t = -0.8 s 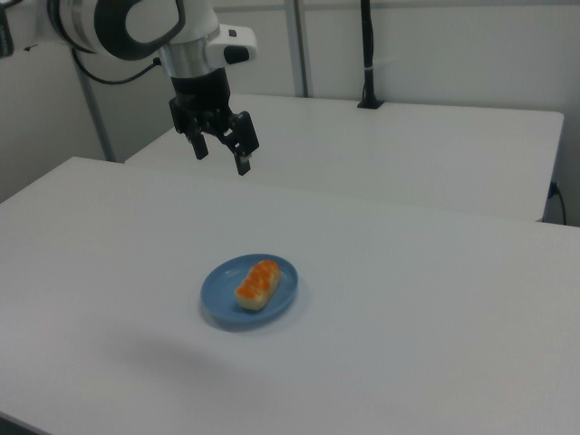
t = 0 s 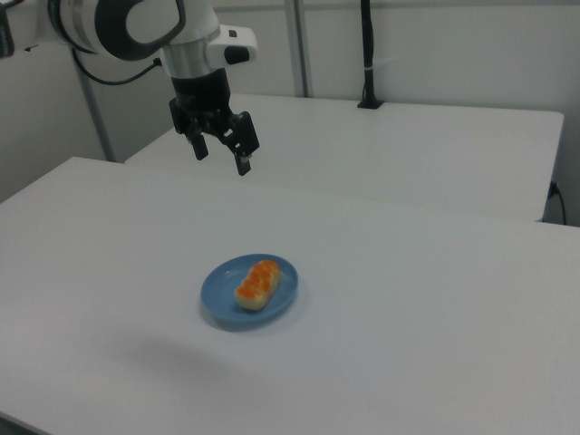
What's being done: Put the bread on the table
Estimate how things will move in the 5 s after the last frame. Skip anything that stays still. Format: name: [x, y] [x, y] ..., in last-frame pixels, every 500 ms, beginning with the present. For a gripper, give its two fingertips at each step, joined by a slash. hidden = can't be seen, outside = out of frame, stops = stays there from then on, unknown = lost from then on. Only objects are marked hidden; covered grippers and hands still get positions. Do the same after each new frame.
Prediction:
orange-topped bread roll: [257, 285] [257, 285] [257, 285] [257, 285] [257, 285] [257, 285] [259, 281] [264, 267] [269, 253] [288, 230] [291, 228]
gripper: [244, 172]/[205, 158] [244, 171]/[204, 159] [244, 175]/[204, 162] [244, 192]/[204, 181] [258, 227]/[219, 220] [265, 264]/[227, 259] [262, 282]/[232, 279] [254, 283]/[244, 283] [266, 255]/[259, 255] [285, 225]/[280, 224] [291, 230]/[287, 230]

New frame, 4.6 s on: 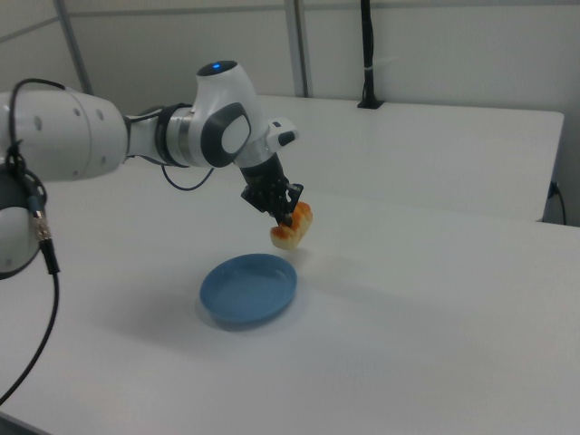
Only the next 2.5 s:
gripper: [288, 225]/[283, 225] [289, 231]/[284, 231] [296, 226]/[274, 226] [305, 196]/[271, 192] [242, 165]/[207, 154] [226, 168]/[189, 157]

